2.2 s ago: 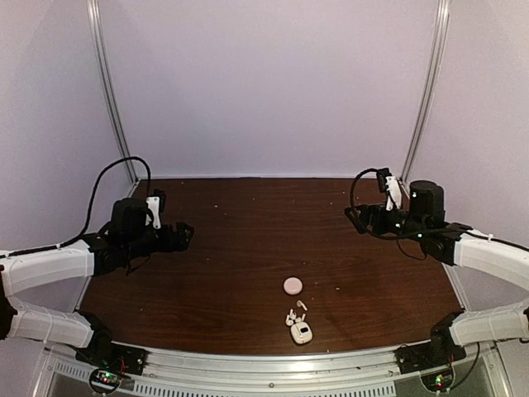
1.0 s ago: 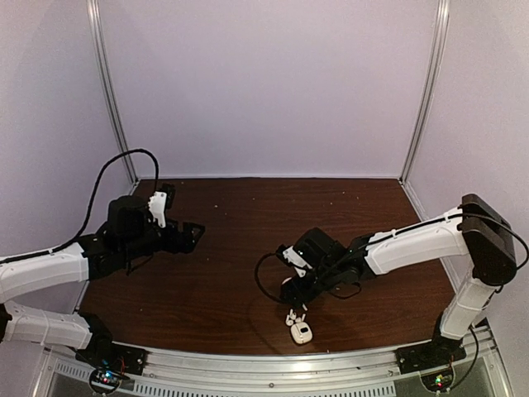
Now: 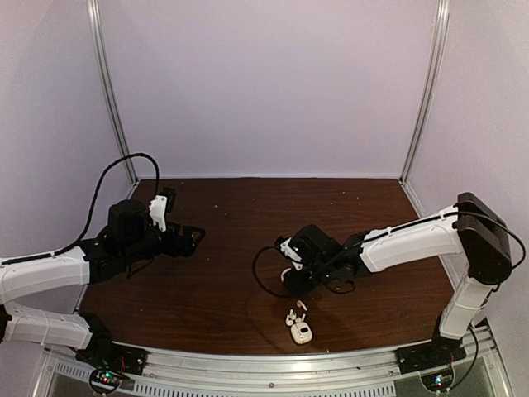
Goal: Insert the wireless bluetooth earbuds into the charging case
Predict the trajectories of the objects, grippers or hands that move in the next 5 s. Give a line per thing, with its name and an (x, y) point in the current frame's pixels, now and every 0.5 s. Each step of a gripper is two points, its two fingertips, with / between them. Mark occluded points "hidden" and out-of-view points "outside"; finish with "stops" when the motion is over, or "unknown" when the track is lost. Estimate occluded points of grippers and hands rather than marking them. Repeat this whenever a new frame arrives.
round pink charging case: (290, 276) (283, 249) (279, 249) (277, 255) (275, 254) (270, 245) (273, 252) (278, 261) (280, 264) stops
robot's left gripper: (181, 227)/(205, 233) (215, 229)/(226, 233) (258, 249)/(265, 255) (273, 255)/(277, 258) (275, 257)/(277, 259) (265, 238)/(265, 243) (275, 263)/(273, 271) (277, 261)/(276, 269) (278, 261)/(277, 269) (279, 259)/(278, 271) (279, 252)/(279, 267)
robot's right gripper: (285, 284)/(298, 274) (280, 248)/(293, 234) (274, 262)/(286, 244) (273, 267)/(285, 248) (274, 275)/(294, 242) (286, 282)/(299, 243) (280, 286)/(283, 256) (278, 281)/(280, 265) (279, 279)/(280, 264) (279, 277)/(279, 268) (281, 279)/(282, 270)

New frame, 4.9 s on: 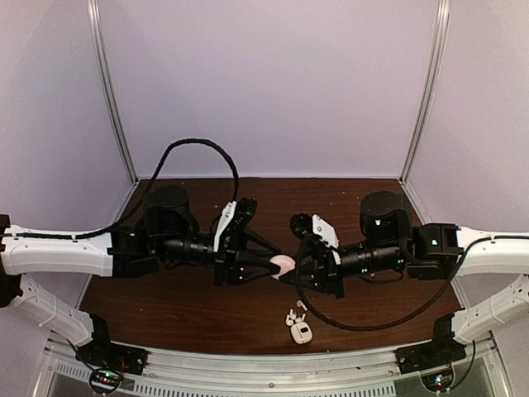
round pink charging case: (283, 266) (283, 264) (285, 264) (286, 265) (287, 265) (291, 262) (320, 250) (339, 244) (350, 241) stops
robot's left gripper: (279, 252)/(279, 268) (279, 249)/(279, 264) (275, 240)/(277, 256) (279, 247)/(279, 271) (279, 246)/(282, 265) (273, 235)/(278, 253) (255, 224)/(262, 241) (279, 279)/(283, 294) (297, 289)/(300, 302) (298, 295)/(300, 307) (300, 297)/(302, 308)
robot's right gripper: (280, 280)/(281, 271) (282, 277)/(283, 269) (285, 282)/(286, 273) (287, 279)/(288, 271) (286, 278)/(287, 270) (286, 279)/(287, 270) (318, 263)/(321, 257) (340, 252)/(343, 249) (345, 251)/(348, 248) stops

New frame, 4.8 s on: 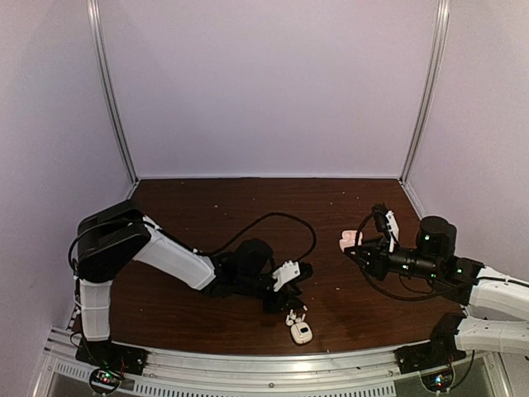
pink earbud: (302, 305) (301, 303) (298, 300) (282, 292) (263, 289) (255, 289) (255, 289) (255, 290) (255, 290) (255, 292) (254, 287)
robot's left gripper: (301, 295)/(303, 307) (299, 299)/(301, 309) (299, 299)/(300, 305) (287, 289)/(288, 294) (249, 280)/(250, 287) (240, 247)/(249, 258) (251, 273)/(262, 278) (248, 284)/(257, 289) (251, 286)/(260, 292) (257, 290)/(260, 292) (256, 286)/(258, 287)

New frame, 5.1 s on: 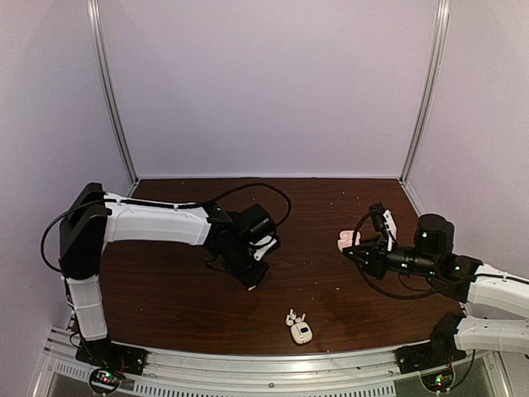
round pink charging case: (349, 241) (332, 238) (327, 235) (328, 238) (329, 241) (330, 242) (331, 244) stops
pink earbud: (254, 286) (208, 283) (207, 283) (207, 283) (207, 283) hidden hidden (205, 287) stops
robot's left gripper: (256, 281)/(258, 283) (254, 228)/(260, 232) (211, 266)/(224, 272) (206, 275)/(221, 286) (212, 273)/(228, 282) (204, 283)/(220, 290) (198, 281)/(213, 287) (199, 281)/(208, 286) (203, 282)/(209, 287) (206, 285)/(210, 288) (208, 286)/(209, 288)
robot's right gripper: (344, 251)/(347, 247) (326, 248)/(329, 243) (321, 245)/(324, 241) (323, 249)/(325, 244) (324, 251)/(326, 246) (325, 253)/(327, 248) (325, 253)/(328, 249) (326, 256)/(328, 252) stops

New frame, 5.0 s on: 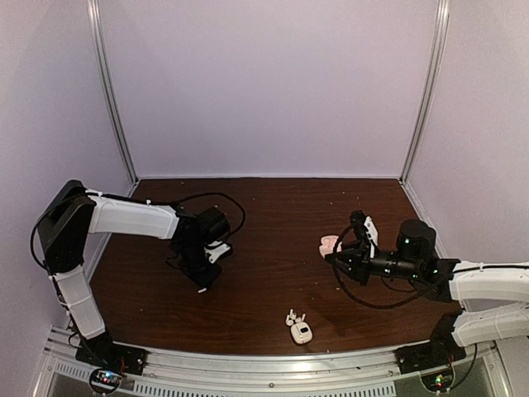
round pink charging case: (331, 247) (331, 247) (331, 246) (313, 242) (283, 234) (274, 229) (274, 224) (275, 224) (274, 223) (276, 234) (275, 238)
pink earbud: (204, 289) (213, 286) (220, 275) (243, 222) (263, 204) (276, 210) (280, 216) (281, 219) (276, 216) (271, 217) (275, 228)
robot's left gripper: (208, 286)/(210, 287) (217, 280)/(217, 280) (223, 268)/(223, 268) (243, 212)/(243, 212) (260, 196)/(260, 196) (273, 203)/(274, 203) (278, 210)/(279, 210) (281, 214)/(281, 214) (273, 210)/(273, 210) (267, 209)/(268, 209) (272, 222)/(272, 222)
robot's right gripper: (326, 258)/(328, 253) (326, 258)/(328, 253) (325, 256)/(328, 252) (307, 251)/(309, 247) (277, 245)/(279, 240) (268, 239)/(270, 233) (267, 234)/(270, 229) (268, 232)/(271, 227) (268, 232)/(271, 227) (270, 247)/(273, 240) (268, 248)/(271, 240)

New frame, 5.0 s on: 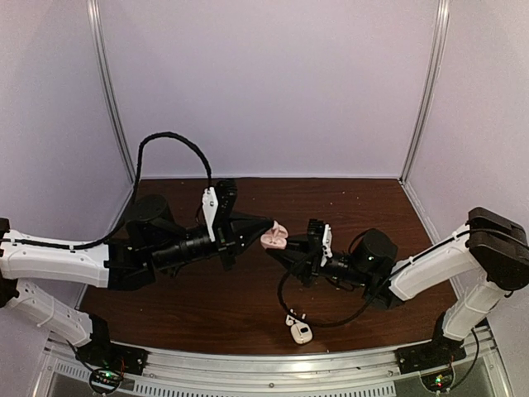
round pink charging case: (274, 238) (277, 235) (278, 233) (277, 234) (273, 246) (270, 257) (268, 260) (268, 258) (269, 259) (269, 260) (270, 264)
pink earbud: (275, 228) (277, 231) (278, 232) (275, 236) (272, 249) (269, 260) (268, 263) hidden hidden (268, 263) (269, 267)
robot's left gripper: (272, 222)/(272, 222) (274, 225)/(274, 225) (275, 228)/(275, 228) (271, 229)/(278, 245) (250, 209)/(260, 238) (264, 237)/(268, 269) (266, 239)/(271, 268) (269, 239)/(276, 265) (272, 234)/(282, 265) (264, 215)/(274, 249) (262, 230)/(267, 262)
robot's right gripper: (268, 248)/(271, 240) (269, 246)/(272, 238) (270, 245)/(272, 236) (269, 246)/(272, 238) (267, 260)/(269, 252) (264, 273)/(265, 264) (264, 274)/(264, 266) (264, 272)/(265, 264) (265, 273)/(265, 265) (266, 272)/(266, 264) (266, 278)/(266, 270)

